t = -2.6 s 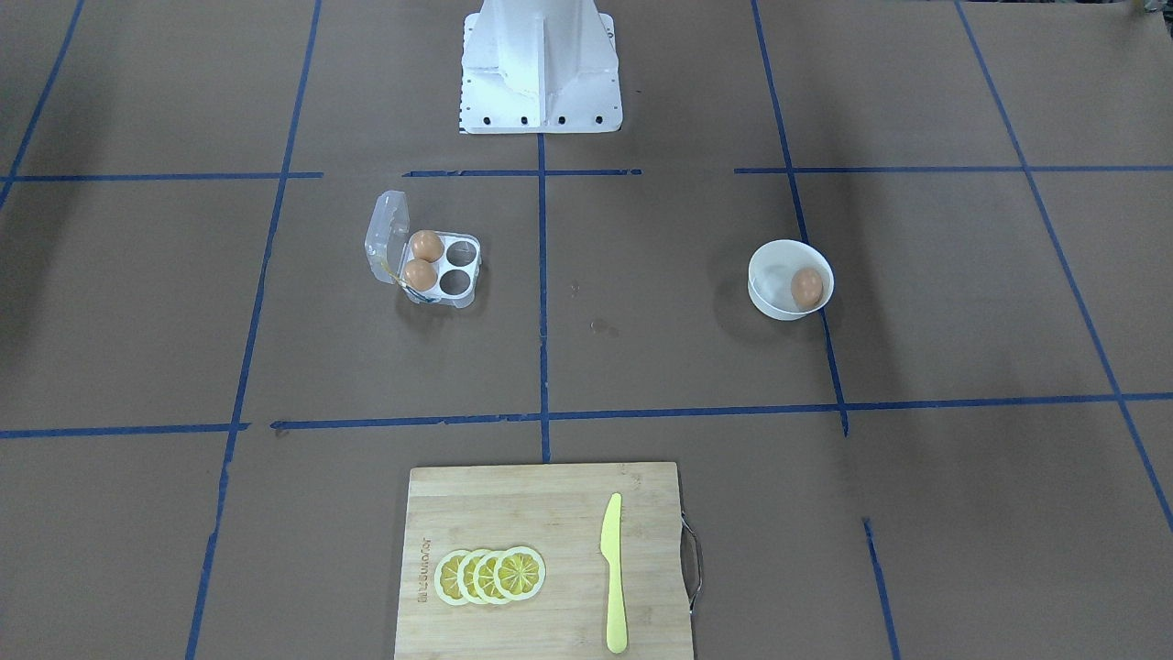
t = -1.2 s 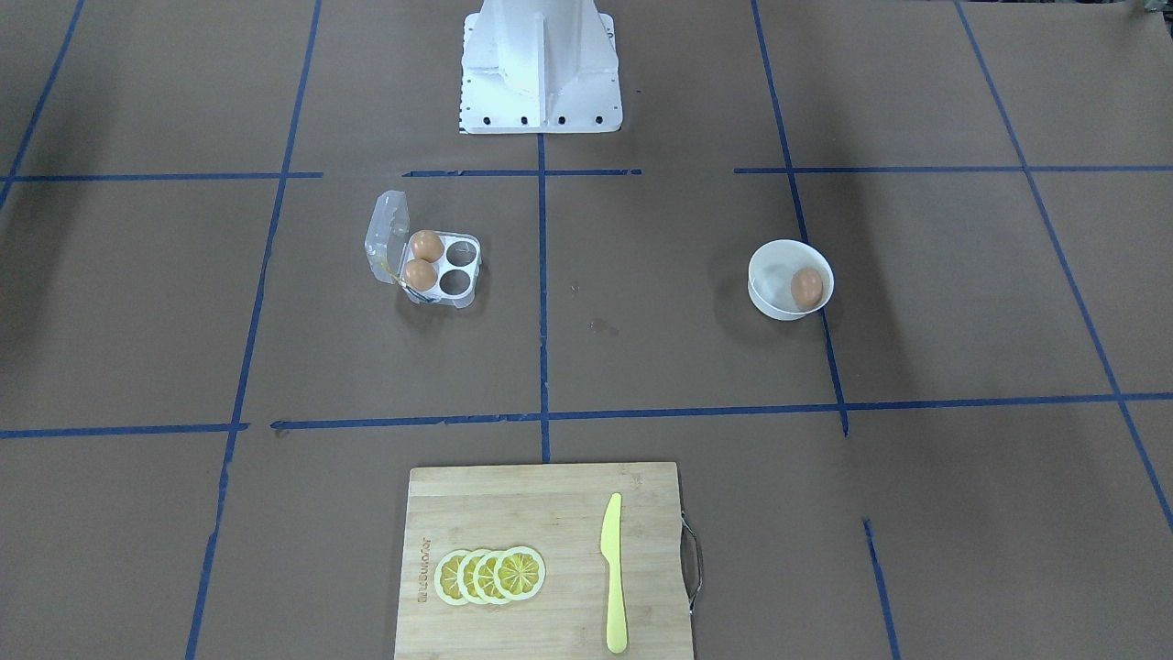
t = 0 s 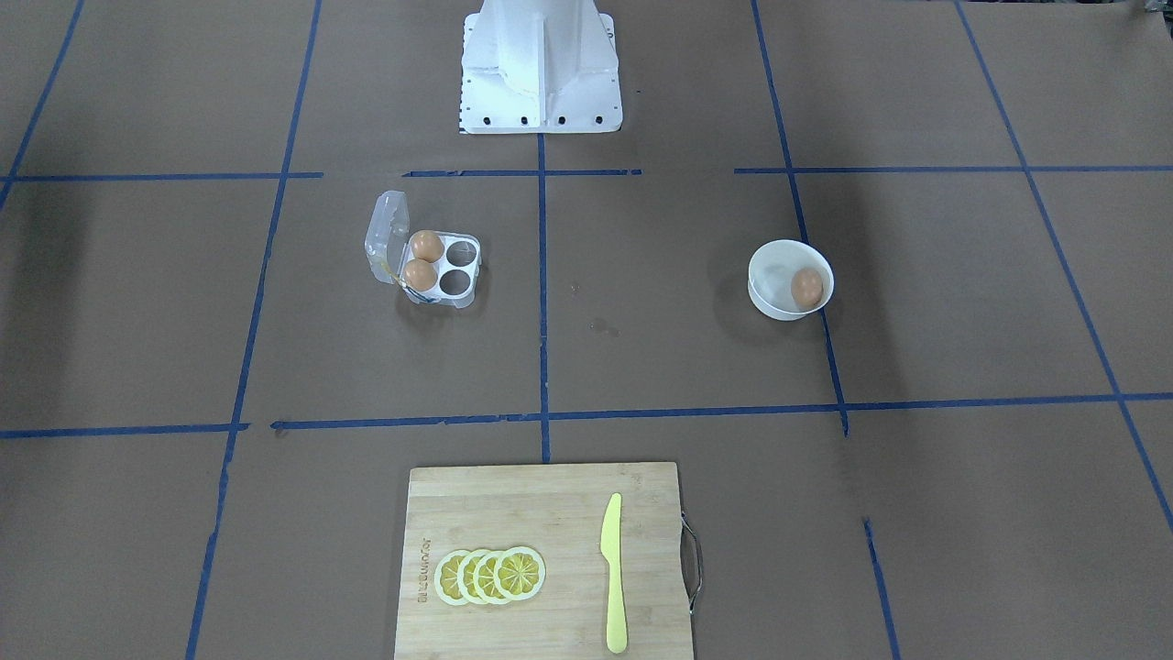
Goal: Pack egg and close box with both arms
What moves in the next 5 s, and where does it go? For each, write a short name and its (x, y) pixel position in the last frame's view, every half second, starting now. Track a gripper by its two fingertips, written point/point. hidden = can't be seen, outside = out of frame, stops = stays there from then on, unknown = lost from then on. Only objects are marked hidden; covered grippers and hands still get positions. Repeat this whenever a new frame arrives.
robot's left gripper: outside (1089, 291)/(1019, 252) (950, 286)/(889, 260) (881, 279)/(837, 269) (840, 288)/(796, 281) (826, 290)/(782, 284) (816, 284)/(773, 277) (818, 284)/(775, 277) (818, 285)/(779, 281) (819, 286)/(781, 282) (819, 291)/(787, 288)

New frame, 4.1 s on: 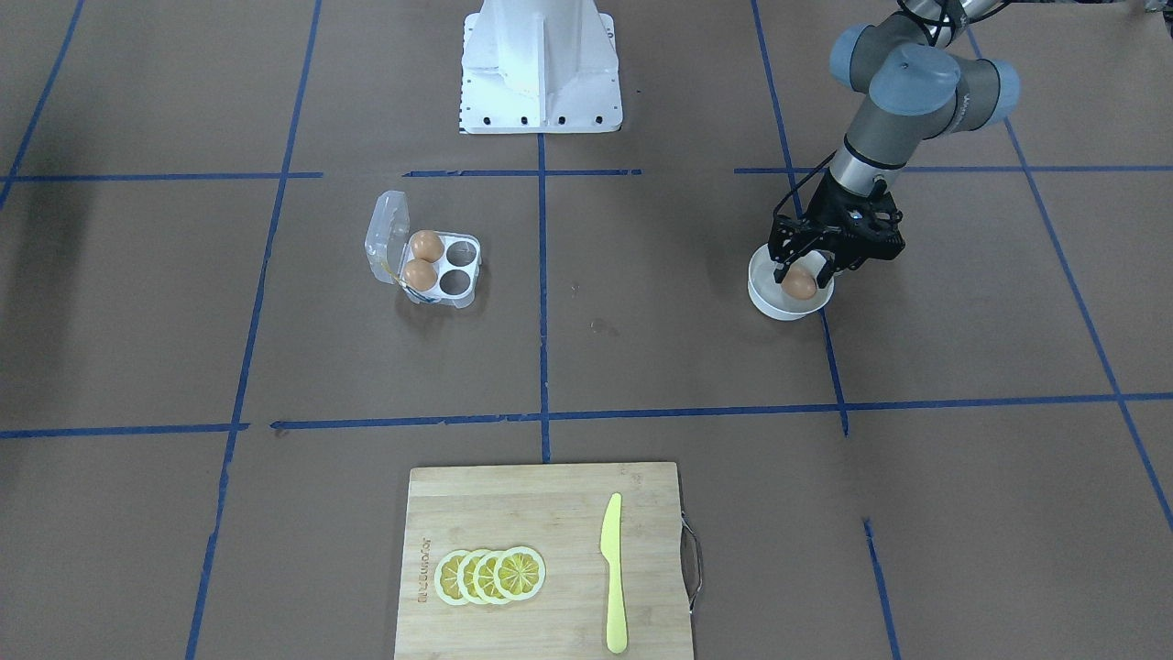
brown egg: (799, 282) (802, 287) (806, 291) (806, 292) (806, 292) (792, 287) (768, 279) (709, 276) (619, 272) (562, 258) (512, 243)
robot's left gripper: (818, 285)/(780, 281) (819, 286)/(781, 282) (821, 293)/(789, 290) (823, 296)/(791, 293) (820, 295)/(791, 292) (816, 289)/(786, 285) (801, 277)/(770, 271) (735, 288)/(704, 274) (630, 279)/(599, 259) (555, 255)/(529, 229) (501, 236)/(480, 210)

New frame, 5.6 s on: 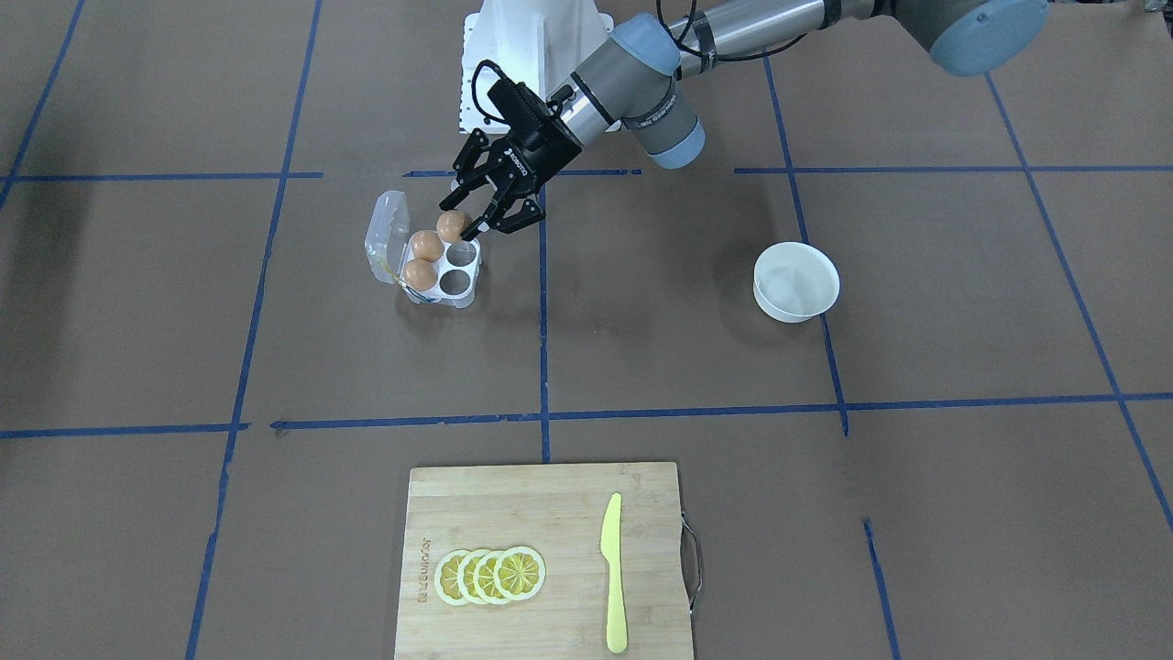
brown egg: (453, 226) (454, 234) (455, 242) stops
robot's left gripper: (463, 237)/(445, 211) (465, 250)/(449, 226) (462, 251)/(446, 227) (460, 250)/(443, 225) (467, 252)/(439, 207) (458, 235)/(428, 184) (503, 232)/(465, 183) (650, 284)/(592, 244) (857, 323)/(778, 297) (1030, 332)/(951, 324) outside/(1127, 291)

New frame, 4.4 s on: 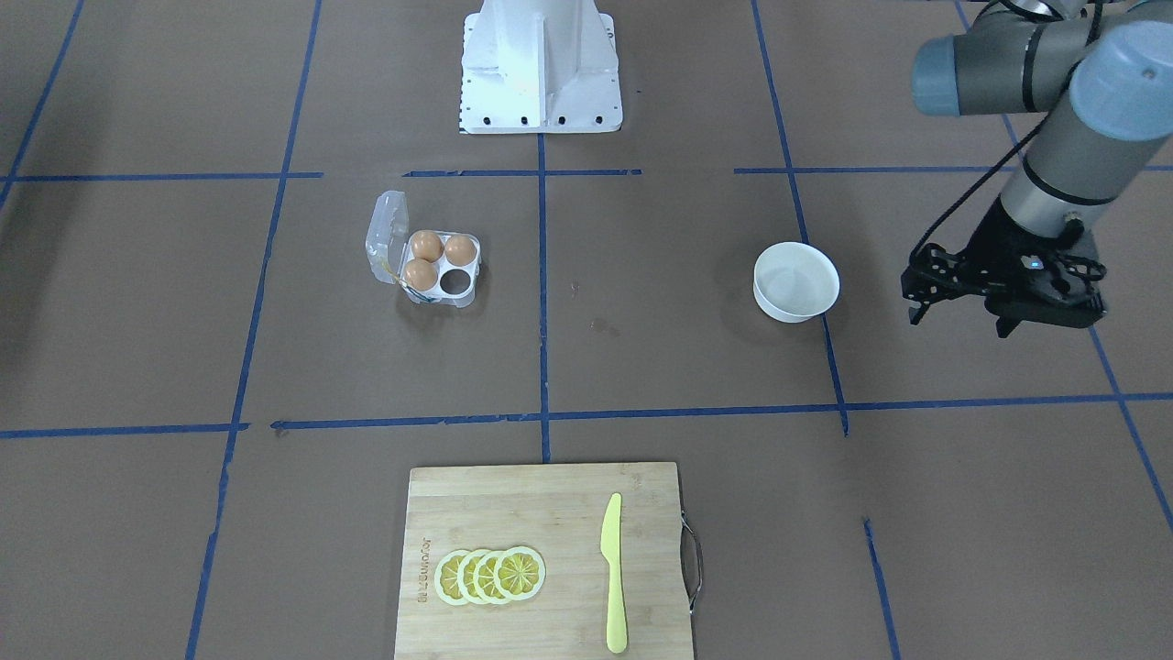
robot's left gripper: (991, 331)/(911, 317) (1166, 305)/(1086, 308) outside outside outside outside stops
robot's right gripper: outside outside outside outside outside (95, 248)/(17, 257) (258, 234)/(191, 243) (410, 227)/(349, 233) (451, 229)/(388, 234) (402, 239)/(334, 234) (258, 270)/(180, 269)

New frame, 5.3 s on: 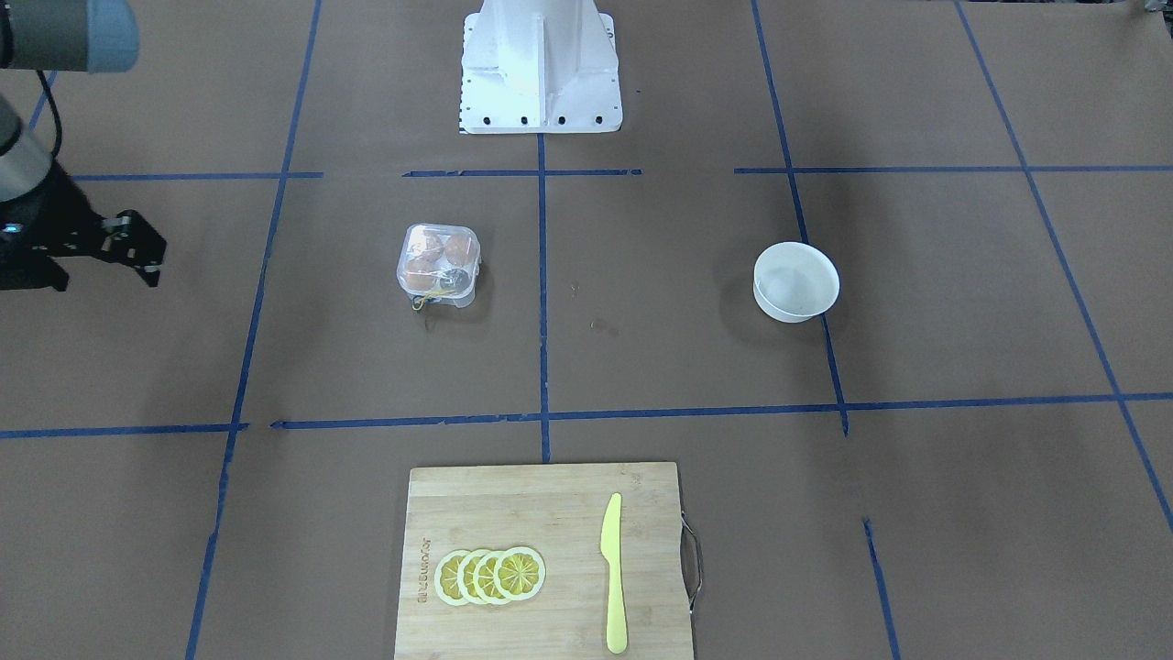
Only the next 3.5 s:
robot's right gripper: (98, 282)/(8, 288) outside outside stops

